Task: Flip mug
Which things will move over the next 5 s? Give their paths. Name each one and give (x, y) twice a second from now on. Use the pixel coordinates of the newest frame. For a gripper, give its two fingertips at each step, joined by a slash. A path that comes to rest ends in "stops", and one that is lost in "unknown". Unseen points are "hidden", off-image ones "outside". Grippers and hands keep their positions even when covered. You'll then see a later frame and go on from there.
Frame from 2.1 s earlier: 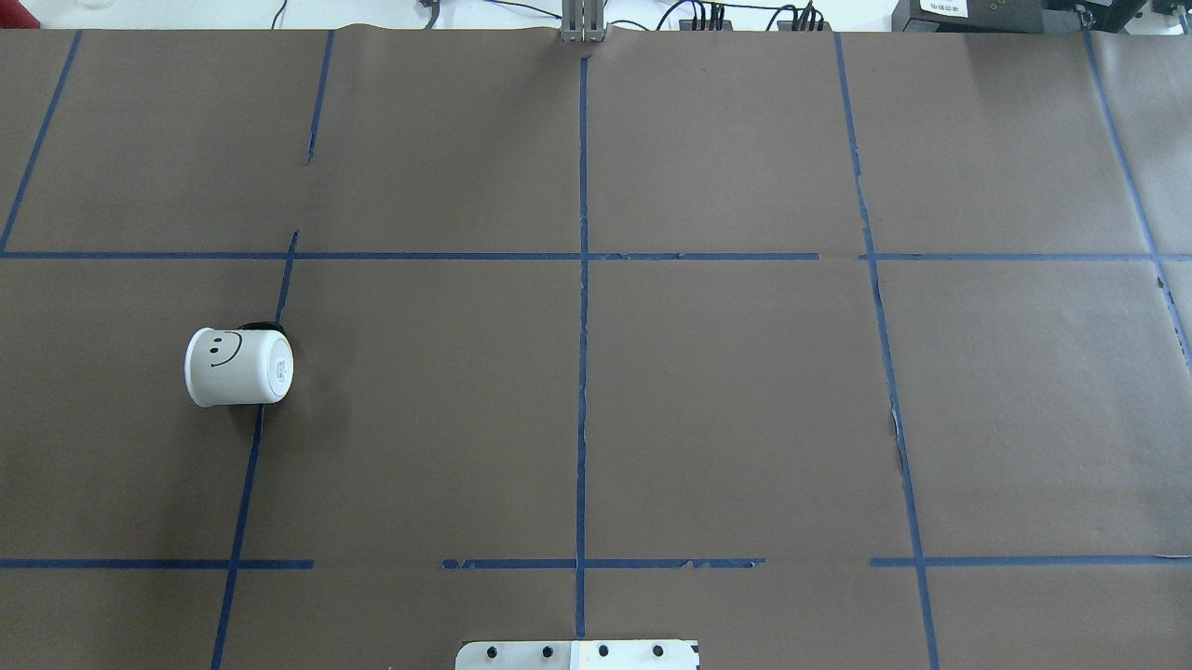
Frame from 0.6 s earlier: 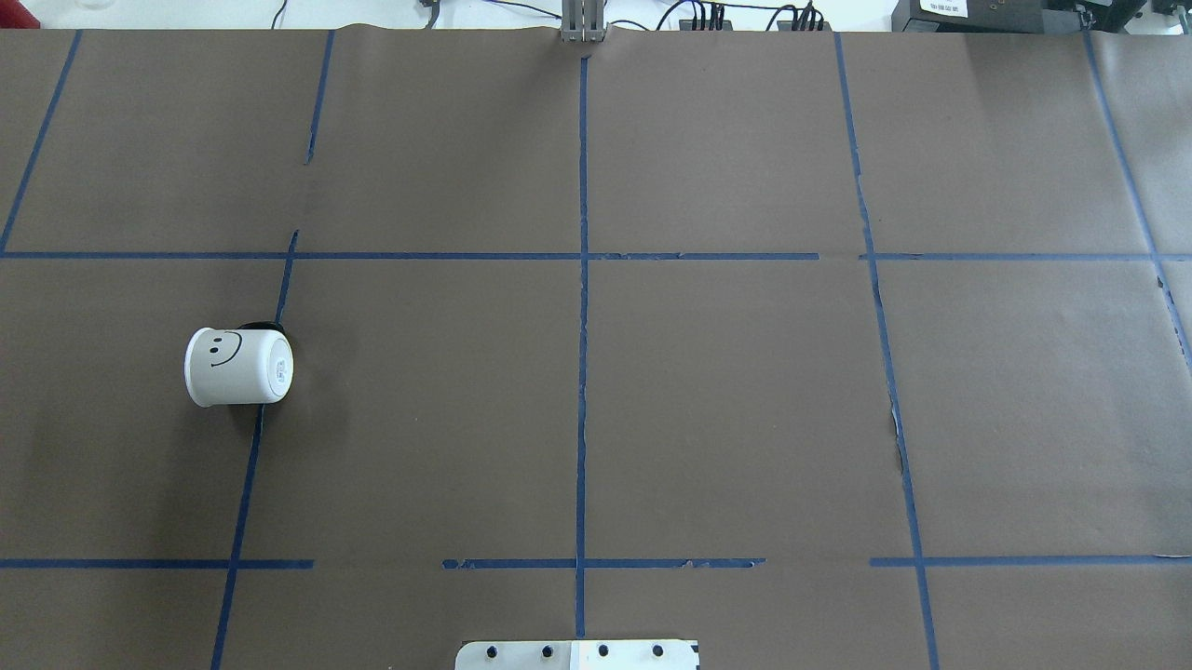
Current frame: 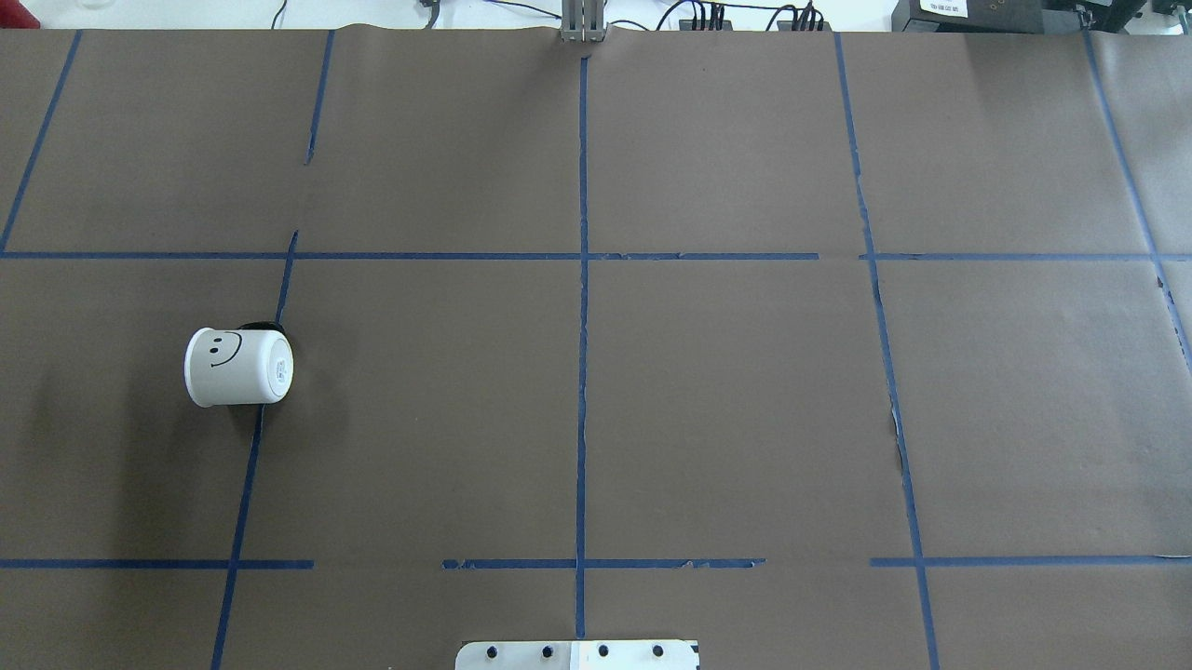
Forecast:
white smiley mug: (238, 365) (238, 365) (238, 365) (238, 365) (238, 365) (238, 365) (238, 365) (238, 365) (239, 365) (250, 352) (281, 323)
robot's left gripper: outside outside/(42, 250) (40, 287)/(67, 254) (110, 302)/(118, 261) (161, 323)/(161, 283) (181, 351)/(178, 316) (189, 375)/(190, 348) (224, 359)/(226, 333) (238, 352)/(240, 328) (244, 340)/(244, 337) (289, 306)/(290, 304)

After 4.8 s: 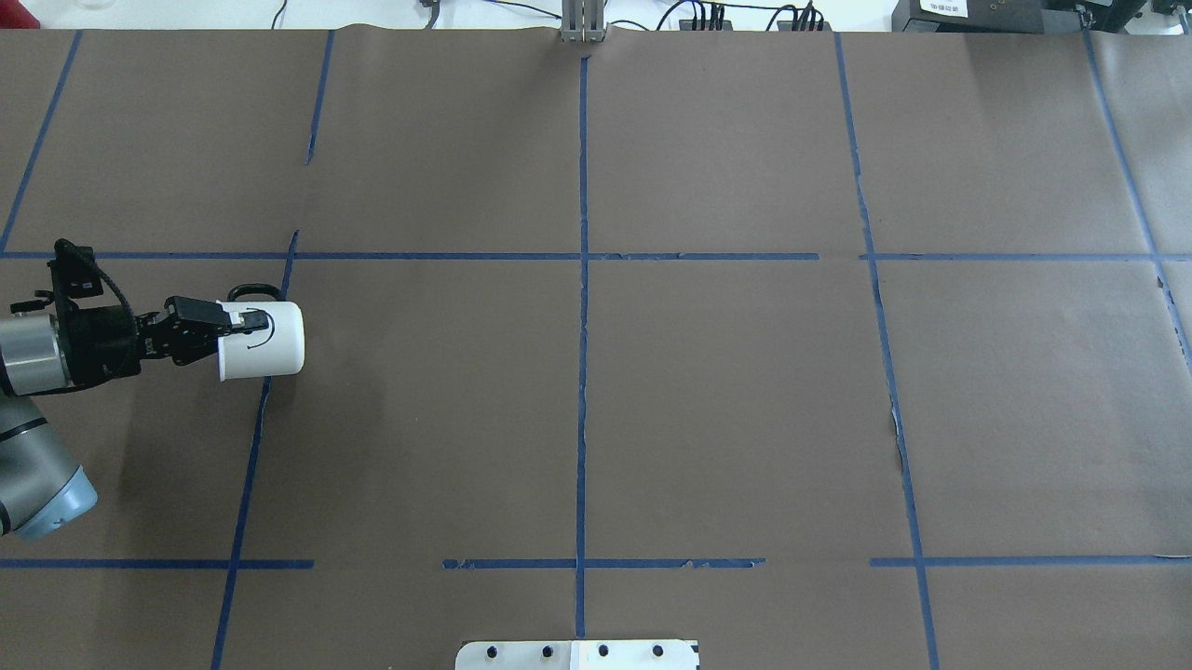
white smiley mug: (261, 337) (325, 299) (425, 269) (508, 277) (580, 288) (582, 307) (583, 316) stops
robot's left gripper: (265, 323)/(265, 321) (339, 271)/(341, 268) (448, 245)/(451, 243) (545, 253)/(549, 251) (603, 272)/(606, 271) (606, 312)/(609, 311) (603, 310)/(609, 307) (570, 314)/(627, 294) (526, 261)/(600, 237) (370, 178)/(455, 162) (108, 104)/(199, 112)

